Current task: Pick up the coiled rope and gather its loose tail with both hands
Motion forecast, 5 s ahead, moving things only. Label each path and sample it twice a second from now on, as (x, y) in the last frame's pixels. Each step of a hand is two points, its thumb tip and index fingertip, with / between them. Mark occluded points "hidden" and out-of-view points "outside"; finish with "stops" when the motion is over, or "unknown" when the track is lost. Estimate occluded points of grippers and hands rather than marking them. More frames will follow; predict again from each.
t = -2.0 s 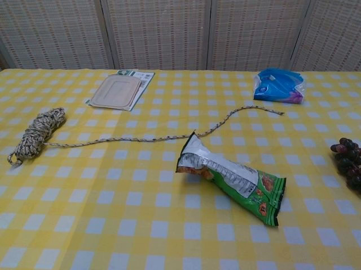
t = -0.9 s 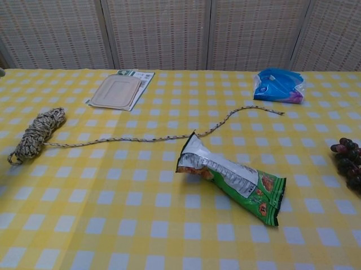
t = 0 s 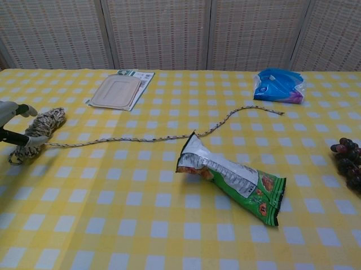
coiled speckled rope: (41, 134) (40, 133) (42, 130) (57, 132) (59, 134) (61, 131) stops
left robot hand: (48, 138)/(37, 114) (50, 146)/(36, 122) (48, 150)/(40, 122) (57, 145)/(60, 121) (49, 151)/(57, 119) (35, 141)/(44, 108) (49, 141)/(55, 113) (59, 140)/(55, 122) (61, 138)/(52, 124) (46, 141)/(45, 124) (49, 140)/(46, 124)

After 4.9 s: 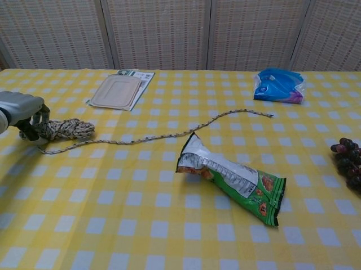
coiled speckled rope: (59, 130) (62, 128) (65, 121) (73, 93) (81, 45) (83, 27) (81, 24) (74, 29) (71, 33) (67, 35) (66, 38)
left robot hand: (48, 141)/(45, 124) (55, 138)/(48, 123) (61, 130)/(50, 117) (72, 100)/(57, 87) (77, 56)/(61, 40) (78, 39)/(63, 20) (76, 37)/(61, 17) (69, 42)/(54, 21) (67, 45)/(52, 24) (62, 49)/(47, 28) (61, 51)/(47, 30)
right robot hand: outside outside outside outside outside (271, 77)/(257, 74) (248, 88)/(236, 83) (230, 112)/(218, 101) (219, 120)/(209, 110) (212, 123)/(204, 116) (212, 122)/(207, 117)

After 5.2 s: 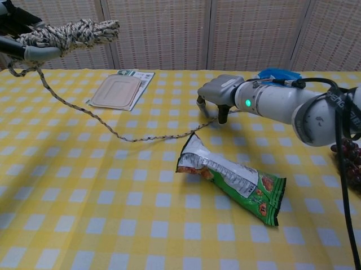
coiled speckled rope: (66, 39) (64, 40) (64, 41) (62, 41) (59, 33) (70, 28) (102, 57) (134, 49) (135, 15) hidden hidden
left robot hand: (61, 52)/(47, 31) (60, 54)/(45, 33) (59, 56)/(44, 34) (58, 55)/(43, 34) (55, 46)/(39, 27) (66, 39)/(51, 23) (96, 62)/(85, 45) (126, 57)/(115, 37) (134, 10)/(120, 8) outside outside
right robot hand: (213, 122)/(209, 118) (214, 123)/(212, 119) (215, 122)/(213, 119) (214, 119)/(213, 116) (209, 100)/(209, 98) (199, 72)/(197, 70) outside outside (166, 11)/(164, 7) (182, 41)/(180, 37) (181, 79)/(179, 77)

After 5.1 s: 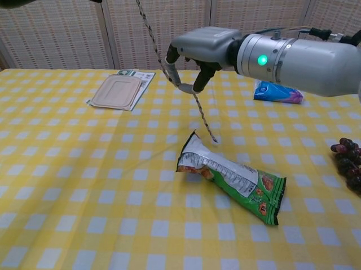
coiled speckled rope: hidden hidden (67, 5) (98, 23) (121, 30) (136, 10) hidden hidden hidden (113, 1) hidden
left robot hand: outside outside outside (95, 29)/(81, 11) (114, 37)/(101, 16) (123, 17)/(110, 0) outside outside outside outside outside
right robot hand: (179, 87)/(178, 84) (170, 110)/(168, 108) (146, 73)/(144, 70) (111, 3)/(107, 0) outside outside (150, 8)/(146, 4) (156, 41)/(154, 38) (154, 58)/(149, 52) (175, 52)/(162, 33) (209, 36)/(195, 0)

